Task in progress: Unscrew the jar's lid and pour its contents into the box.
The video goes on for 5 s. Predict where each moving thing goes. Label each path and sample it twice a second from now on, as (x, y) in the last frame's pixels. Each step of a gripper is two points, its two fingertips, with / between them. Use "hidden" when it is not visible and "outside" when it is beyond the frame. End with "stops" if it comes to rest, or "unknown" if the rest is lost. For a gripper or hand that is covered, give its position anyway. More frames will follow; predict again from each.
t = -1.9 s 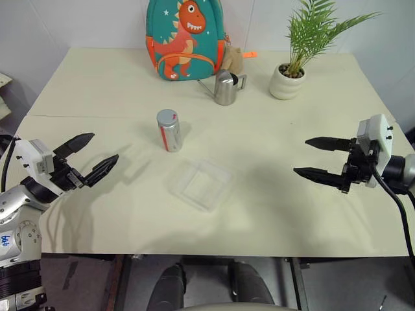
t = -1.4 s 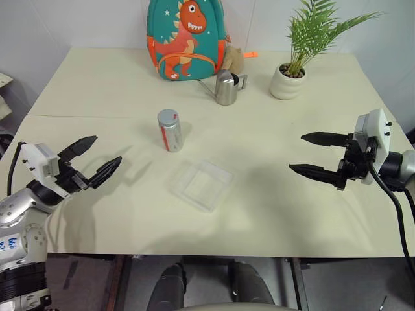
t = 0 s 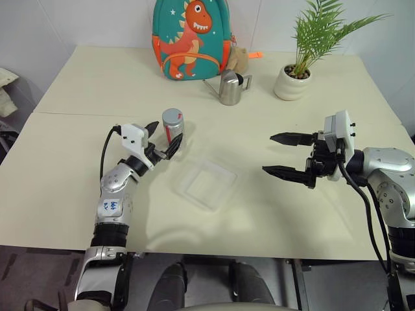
foil-wrapped jar with red stripe: (175, 133) (176, 132) (176, 133) (194, 133) (200, 139) (202, 140) (202, 140) (204, 150) (203, 160) stops
grey lid with red arrow: (172, 117) (175, 117) (173, 117) (193, 113) (200, 121) (202, 121) (202, 121) (204, 130) (203, 140) stops
left gripper: (159, 121)/(183, 133) (165, 121)/(186, 129) (166, 122)/(184, 126) (190, 117)/(202, 132) (198, 123)/(208, 139) (198, 124)/(209, 141) (198, 124)/(209, 142) (202, 132)/(210, 153) (201, 139)/(208, 165) (200, 140)/(206, 166) (199, 141)/(205, 167)
right gripper: (270, 137)/(262, 168) (271, 136)/(262, 166) (271, 133)/(261, 163) (239, 97)/(220, 127) (222, 92)/(196, 119) (209, 104)/(185, 132) (205, 105)/(187, 126) (202, 113)/(190, 138) (195, 122)/(191, 156) (191, 121)/(187, 165) (185, 118)/(179, 162)

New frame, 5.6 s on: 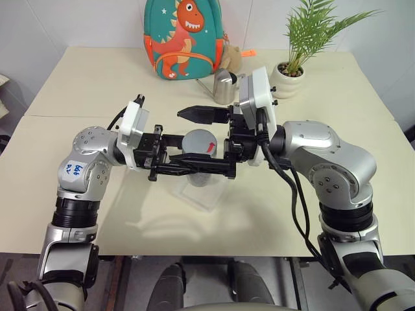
right gripper: (177, 114)/(169, 157) (184, 115)/(175, 157) (196, 116)/(185, 157) (208, 115)/(196, 156) (213, 105)/(200, 147) (201, 106)/(189, 147) (182, 111)/(171, 151) (188, 113)/(175, 152) (205, 115)/(192, 153) (223, 115)/(210, 152) (226, 119)/(213, 155)

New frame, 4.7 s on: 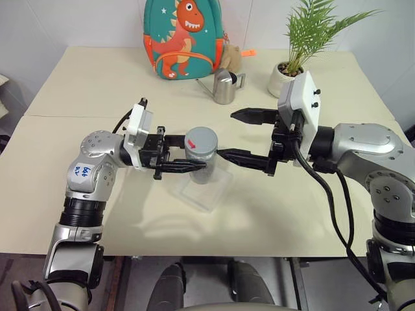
foil-wrapped jar with red stripe: (202, 161) (203, 162) (203, 163) (204, 163) (204, 163) (204, 163) (204, 162) (203, 161) (202, 163) (198, 165) (174, 139)
grey lid with red arrow: (201, 142) (202, 143) (203, 143) (204, 144) (204, 143) (204, 143) (204, 143) (203, 142) (207, 125) (227, 98) (272, 127)
left gripper: (200, 141)/(207, 165) (201, 142)/(208, 166) (202, 143)/(208, 167) (202, 143)/(209, 167) (202, 143)/(209, 167) (202, 143)/(209, 167) (202, 142)/(209, 166) (202, 141)/(208, 165) (202, 145)/(207, 168) (199, 150)/(204, 171) (171, 126)/(180, 144)
right gripper: (230, 115)/(217, 152) (221, 120)/(208, 156) (208, 121)/(195, 158) (198, 121)/(186, 158) (202, 122)/(191, 156) (203, 123)/(194, 155) (202, 124)/(194, 155) (201, 125)/(194, 154) (205, 108)/(197, 138) (226, 82)/(216, 111) (273, 118)/(261, 133)

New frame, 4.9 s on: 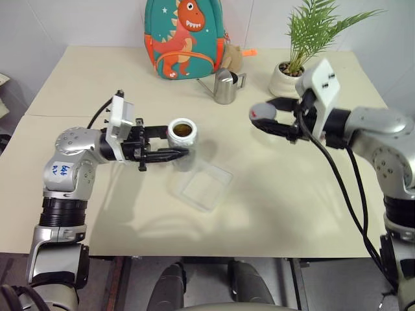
foil-wrapped jar with red stripe: (183, 145) (173, 127) (171, 112) (186, 125) (202, 142) (212, 136) (218, 137) (215, 136) (168, 113) (120, 91) (137, 114)
grey lid with red arrow: (263, 113) (277, 145) (284, 167) (288, 176) (292, 177) (294, 178) (294, 178) (294, 178) (291, 177) stops
left gripper: (181, 132)/(189, 152) (170, 114)/(180, 133) (168, 99)/(180, 118) (187, 117)/(192, 133) (206, 149)/(212, 142) (217, 142)/(222, 145) (218, 143)/(225, 149) (213, 137)/(221, 148) (161, 108)/(176, 118) (109, 78)/(132, 87) (130, 104)/(144, 113)
right gripper: (264, 103)/(251, 121) (286, 131)/(271, 148) (302, 148)/(283, 165) (304, 157)/(289, 178) (299, 156)/(287, 181) (295, 154)/(286, 181) (290, 157)/(284, 186) (287, 153)/(280, 181) (284, 151)/(279, 180) (282, 150)/(278, 178) (282, 146)/(279, 174)

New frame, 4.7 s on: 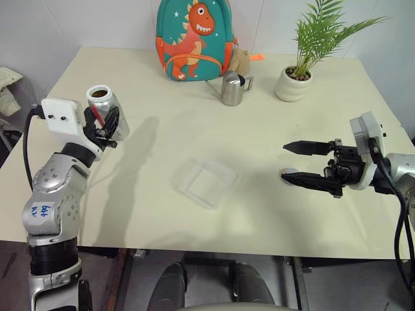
foil-wrapped jar with red stripe: (109, 114) (156, 114) (210, 123) (214, 121) (217, 116) (225, 117) (225, 117) (218, 97) (182, 109) (150, 133) (149, 141)
small brown capsule: hidden hidden hidden hidden hidden hidden (210, 176) (204, 176) (199, 178) (196, 180) (196, 180)
left gripper: (93, 104)/(118, 106) (156, 104)/(162, 118) (217, 128)/(223, 130) (218, 128)/(224, 132) (218, 123)/(225, 130) (223, 123)/(230, 134) (221, 121)/(228, 137) (219, 107)/(226, 111) (178, 111)/(191, 114) (141, 126)/(160, 131) (137, 134)/(163, 141)
right gripper: (283, 147)/(280, 176) (281, 145)/(278, 172) (276, 150)/(272, 178) (278, 150)/(276, 180) (271, 143)/(270, 173) (268, 140)/(266, 169) (269, 136)/(267, 165) (270, 135)/(268, 164) (272, 137)/(272, 166) (276, 139)/(276, 168) (276, 139)/(277, 169)

